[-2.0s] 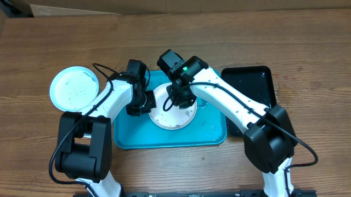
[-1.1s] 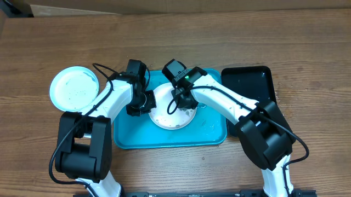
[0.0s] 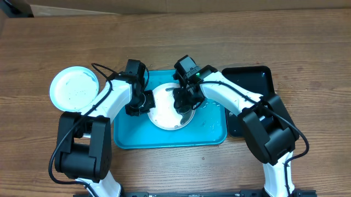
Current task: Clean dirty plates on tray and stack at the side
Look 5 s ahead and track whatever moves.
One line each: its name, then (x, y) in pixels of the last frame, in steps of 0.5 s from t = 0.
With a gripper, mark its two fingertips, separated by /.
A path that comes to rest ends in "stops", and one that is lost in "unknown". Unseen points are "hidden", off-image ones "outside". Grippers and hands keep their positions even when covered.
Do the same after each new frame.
pale pink plate: (171, 106) (171, 107) (172, 106) (172, 106) (172, 106) (172, 106) (171, 106) (172, 102) (177, 83) (191, 68) (243, 71)
green sponge: (184, 108) (176, 118) (212, 92) (250, 91) (248, 100) (247, 96) stops
robot's left gripper: (148, 111)/(148, 110) (148, 111)/(148, 111) (148, 110)/(148, 110) (148, 110)/(148, 110) (148, 110)/(148, 110) (145, 112)/(149, 111) (147, 114)/(149, 113) (148, 115)/(148, 115) (142, 95)/(143, 95) (166, 69)/(166, 69) (215, 69)/(215, 69)
robot's right gripper: (181, 105)/(182, 105) (174, 119)/(174, 119) (212, 89)/(212, 89) (249, 87)/(249, 87) (245, 96)/(258, 96) (261, 72)/(288, 76) (309, 70)/(334, 84) (312, 69)/(338, 83) stops

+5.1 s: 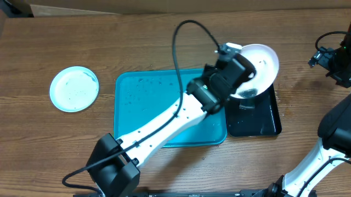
pale pink plate: (253, 71) (266, 69) (266, 71) (265, 72) (266, 71) (255, 82) (229, 79) (155, 58) (78, 73) (65, 87) (70, 89)
robot's left gripper: (222, 67)/(222, 67) (240, 64)/(240, 64) (248, 67)/(248, 67) (248, 66)/(248, 66) (249, 66)/(249, 66) (236, 82)/(236, 82) (204, 77)/(205, 77) (123, 69)/(123, 69) (59, 97)/(59, 97) (52, 107)/(52, 107) (58, 109)/(58, 108)

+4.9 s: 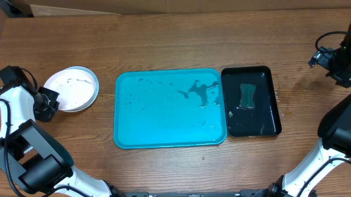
pale pink plate: (69, 89) (76, 86) stops
robot's left gripper: (57, 109)/(57, 109) (65, 104)/(65, 104) (60, 111)/(66, 99) (66, 104)/(81, 84) (81, 96)/(98, 79) stops
robot's right gripper: (312, 69)/(338, 83) (312, 69)/(338, 83) (312, 69)/(338, 83) (312, 69)/(338, 83) (312, 69)/(338, 83) (312, 69)/(338, 83) (312, 68)/(338, 83) (329, 42)/outside (311, 47)/outside (311, 102)/outside (316, 140)/outside

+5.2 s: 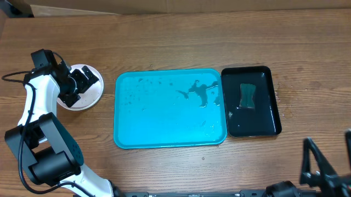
robot's left gripper: (81, 96)/(98, 79) (81, 96)/(98, 79) (81, 96)/(98, 79) (81, 96)/(98, 79) (81, 96)/(98, 79) (81, 96)/(98, 79) (81, 96)/(98, 79) (81, 96)/(98, 79) (81, 86)/(100, 70) (71, 73)/(95, 58) (84, 112)/(110, 101)
robot's right gripper: (305, 137)/(346, 130) (269, 115)/(301, 104) (262, 110)/(292, 102) (253, 110)/(281, 107) (260, 111)/(291, 110) stops

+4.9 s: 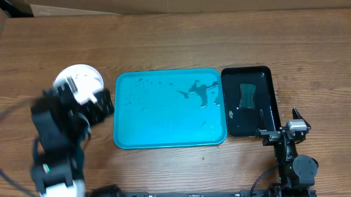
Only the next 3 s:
robot's left gripper: (82, 106)/(108, 93) (74, 103)/(107, 102) (78, 108)/(109, 106) (95, 118)/(122, 113) stops

